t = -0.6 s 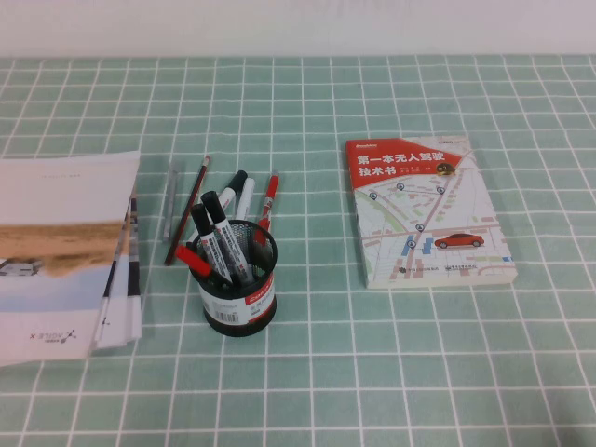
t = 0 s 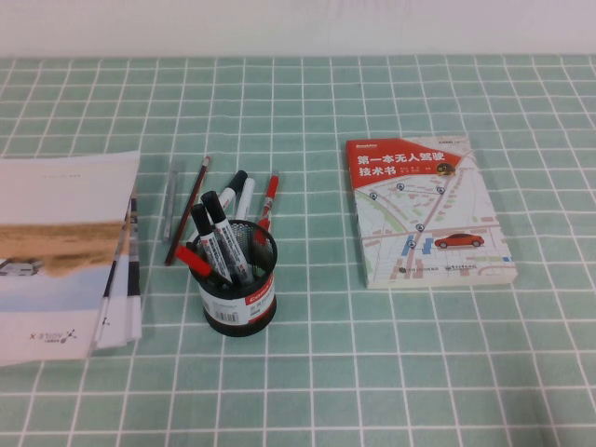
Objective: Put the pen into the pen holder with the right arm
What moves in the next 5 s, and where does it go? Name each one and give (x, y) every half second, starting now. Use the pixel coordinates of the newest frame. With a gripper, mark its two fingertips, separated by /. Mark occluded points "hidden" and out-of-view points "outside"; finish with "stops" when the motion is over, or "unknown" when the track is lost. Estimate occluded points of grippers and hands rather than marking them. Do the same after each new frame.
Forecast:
red pen: (266, 210) (266, 210) (266, 210) (266, 210) (266, 210) (266, 210) (267, 210) (271, 207) (288, 190) (304, 172) (287, 177)
black robot gripper: outside outside outside outside outside (264, 183)/(292, 183) (264, 194)/(287, 193) (267, 204)/(285, 203) (281, 188)/(297, 185) (295, 172)/(309, 168) (282, 180)/(292, 168)

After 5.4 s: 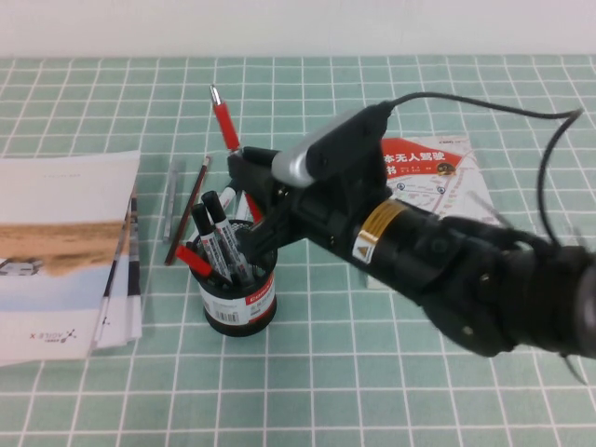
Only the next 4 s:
red pen: (237, 156) (226, 210) (223, 228) (220, 246) (217, 264) stops
black robot gripper: (234, 171)/(247, 155) (221, 216)/(235, 202) (299, 243)/(312, 229) (378, 269)/(389, 255) (456, 296)/(466, 282) outside outside outside outside

